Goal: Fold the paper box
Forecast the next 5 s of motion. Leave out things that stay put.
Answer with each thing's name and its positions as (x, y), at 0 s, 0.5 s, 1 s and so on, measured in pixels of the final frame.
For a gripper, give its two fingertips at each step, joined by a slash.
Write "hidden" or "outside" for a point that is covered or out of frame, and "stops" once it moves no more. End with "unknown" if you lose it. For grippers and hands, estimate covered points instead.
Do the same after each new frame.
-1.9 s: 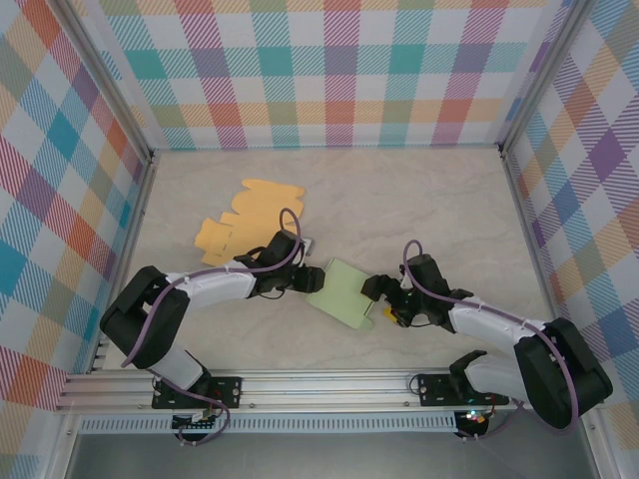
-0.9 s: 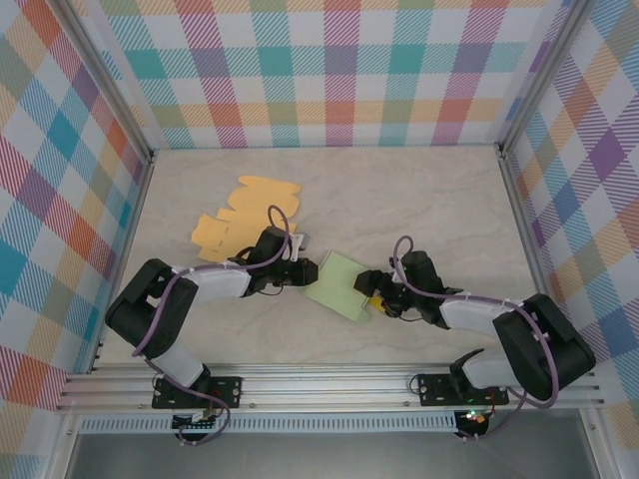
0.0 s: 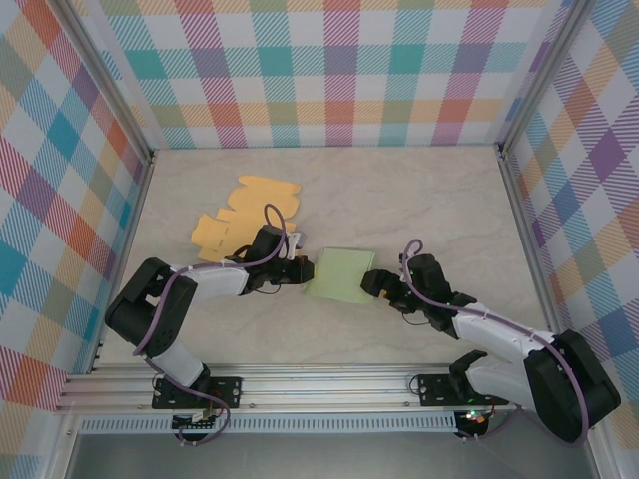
green paper box: (339, 275) (339, 273) (343, 272) (353, 267) (358, 272) (359, 284) (360, 286) (360, 282) stops
robot's left gripper: (313, 272)/(313, 272) (312, 272)/(312, 272) (301, 262)/(315, 262) (296, 251)/(318, 263) (315, 269)/(328, 306) (323, 270)/(331, 302) (330, 282)/(333, 296) (330, 285)/(333, 299) (333, 281)/(337, 293) stops
robot's right gripper: (362, 281)/(382, 293) (354, 273)/(367, 281) (362, 270)/(369, 277) (372, 266)/(378, 274) (379, 270)/(382, 282) (380, 278)/(383, 292) (380, 277)/(383, 295) (395, 261)/(403, 283) (404, 256)/(419, 265) (390, 259)/(408, 262) (386, 257)/(398, 258)

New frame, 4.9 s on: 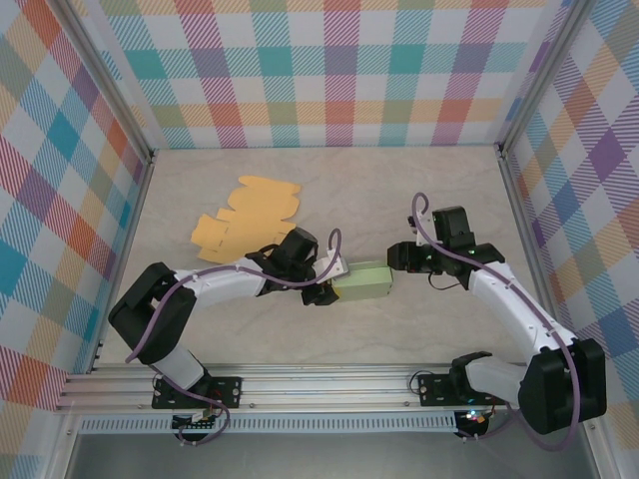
green paper box: (361, 280) (361, 278) (363, 273) (363, 273) (363, 273) (363, 273) (361, 272) (360, 264) (359, 259) (357, 255) (354, 253)
robot's left gripper: (334, 282)/(337, 294) (334, 280)/(338, 292) (337, 274)/(342, 287) (336, 273)/(341, 286) (335, 273)/(340, 287) (335, 273)/(339, 287) (333, 270)/(339, 288) (330, 261)/(338, 276) (328, 258)/(340, 275) (319, 243)/(343, 267) (311, 235)/(337, 259)
robot's right gripper: (387, 258)/(399, 258) (384, 258)/(396, 258) (385, 262)/(399, 263) (386, 264)/(399, 264) (392, 263)/(408, 262) (386, 258)/(398, 257) (390, 259)/(392, 258) (389, 258)/(390, 257) (387, 254)/(389, 254) stops

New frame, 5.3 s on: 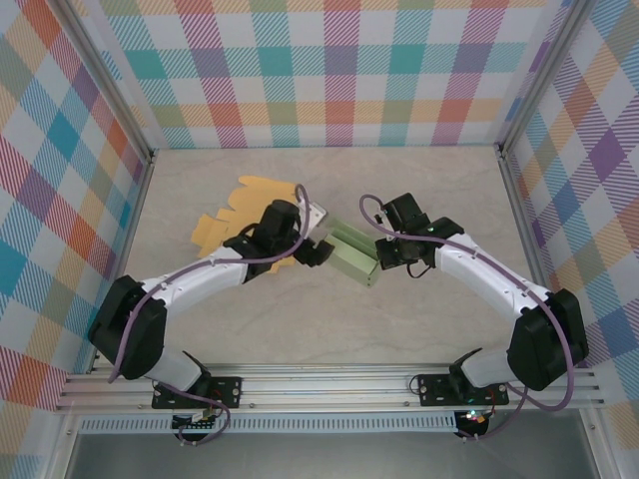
green paper box: (352, 251) (350, 251) (348, 250) (348, 246) (348, 241) (347, 238) stops
robot's left gripper: (303, 222)/(327, 243) (306, 233)/(326, 258) (314, 241)/(330, 259) (324, 236)/(338, 249) (334, 246)/(349, 259) (337, 247)/(353, 260) (334, 244)/(352, 258) (286, 199)/(317, 215) (306, 176)/(318, 201) (319, 190)/(323, 212) (330, 200)/(332, 209)
robot's right gripper: (384, 254)/(386, 254) (383, 255)/(384, 254) (379, 255)/(381, 254) (376, 255)/(377, 255) (370, 251)/(373, 251) (364, 248)/(372, 246) (356, 247)/(380, 241) (353, 243)/(385, 234) (345, 254)/(374, 241) (344, 253)/(370, 239) (346, 248)/(367, 236)

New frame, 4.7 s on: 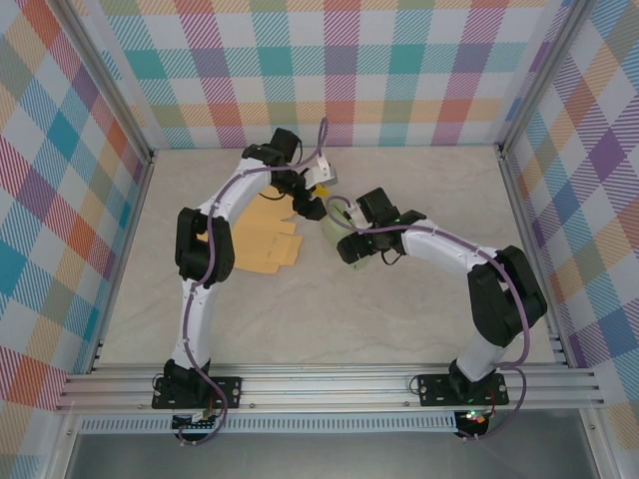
green paper box: (345, 235) (345, 235) (349, 236) (352, 239) (350, 244) (346, 247) stops
robot's left gripper: (326, 196)/(329, 213) (331, 204)/(332, 207) (332, 208)/(332, 208) (335, 214)/(336, 214) (329, 221)/(330, 221) (324, 229)/(324, 229) (321, 232)/(322, 233) (318, 240)/(319, 241) (310, 234)/(319, 239) (315, 213)/(325, 223) (319, 198)/(326, 209)
robot's right gripper: (345, 251)/(368, 238) (347, 248)/(367, 237) (350, 246)/(368, 237) (356, 250)/(373, 241) (353, 256)/(369, 245) (351, 261)/(366, 251) (352, 264)/(368, 252) (353, 264)/(369, 251) (358, 260)/(374, 248) (356, 258)/(370, 248) (352, 260)/(363, 251)

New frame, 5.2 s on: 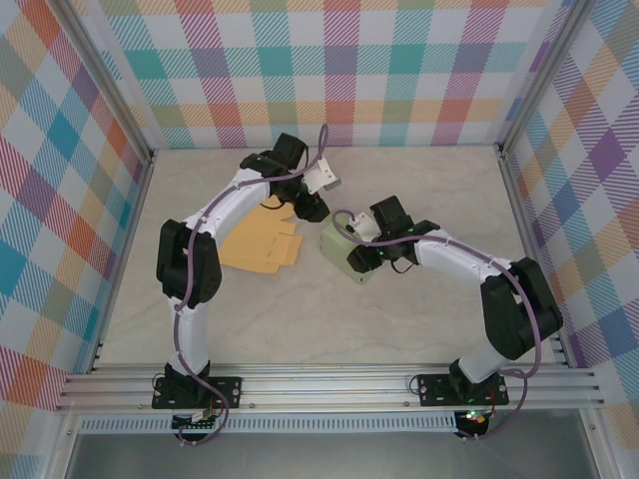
robot's left gripper: (320, 203)/(326, 214) (322, 209)/(327, 219) (330, 215)/(330, 216) (322, 224)/(323, 225) (322, 223)/(322, 223) (319, 227)/(319, 227) (304, 234)/(317, 241) (298, 225)/(306, 242) (311, 227)/(315, 242) (312, 243)/(313, 245) (309, 240)/(310, 243)
robot's right gripper: (351, 261)/(362, 251) (351, 261)/(362, 251) (352, 261)/(363, 251) (355, 259)/(368, 248) (354, 259)/(367, 247) (350, 262)/(361, 250) (347, 270)/(357, 258) stops

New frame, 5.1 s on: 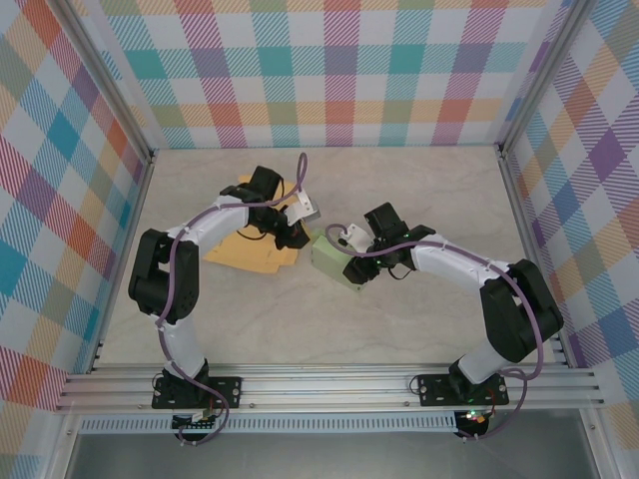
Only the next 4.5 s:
green paper box: (340, 259) (340, 259) (339, 259) (339, 258) (338, 254) (336, 246) (339, 244) stops
robot's left gripper: (310, 240)/(311, 242) (304, 227)/(310, 242) (309, 220)/(314, 235) (310, 230)/(312, 236) (311, 235)/(311, 235) (307, 238)/(307, 239) (306, 239)/(306, 239) (304, 237)/(308, 239) (299, 231)/(311, 236) (301, 211)/(315, 217)
robot's right gripper: (346, 273)/(355, 262) (346, 273)/(355, 261) (346, 273)/(355, 261) (346, 273)/(355, 261) (346, 272)/(358, 257) (346, 263)/(370, 243) (358, 244)/(382, 233) (363, 234)/(385, 227) (358, 236)/(389, 226) (356, 243)/(388, 234)

